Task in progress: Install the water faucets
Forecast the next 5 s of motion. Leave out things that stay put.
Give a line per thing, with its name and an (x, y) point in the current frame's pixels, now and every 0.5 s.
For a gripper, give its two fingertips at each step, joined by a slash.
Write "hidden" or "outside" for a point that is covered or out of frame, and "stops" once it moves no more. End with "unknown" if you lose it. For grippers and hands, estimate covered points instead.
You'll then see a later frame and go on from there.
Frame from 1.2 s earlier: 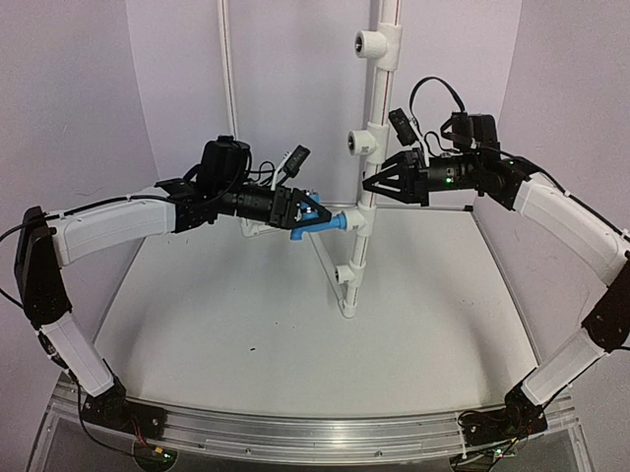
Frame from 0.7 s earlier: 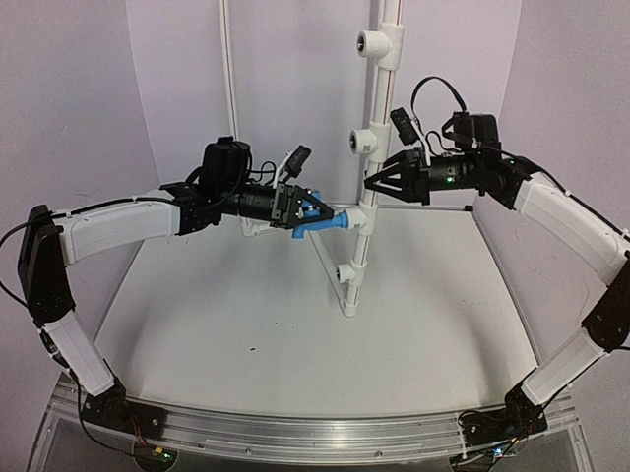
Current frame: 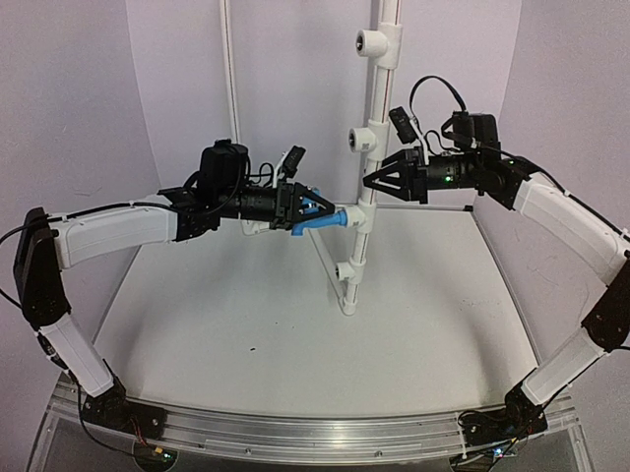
left gripper: (335, 209)/(332, 206) (334, 209)/(331, 206) (337, 206)/(334, 205) (338, 203)/(335, 205) (338, 200)/(334, 206) (335, 198)/(332, 211) (329, 192)/(323, 211) (317, 179)/(306, 209) (278, 174)/(256, 201) (217, 185)/(191, 210) (187, 194)/(159, 217)
right gripper: (363, 182)/(367, 178) (362, 182)/(366, 178) (363, 182)/(367, 178) (363, 182)/(367, 178) (364, 182)/(368, 178) (364, 182)/(368, 178) (364, 182)/(368, 178) (364, 182)/(368, 178) (366, 204)/(377, 185) (389, 200)/(396, 188) (426, 180)/(427, 177)

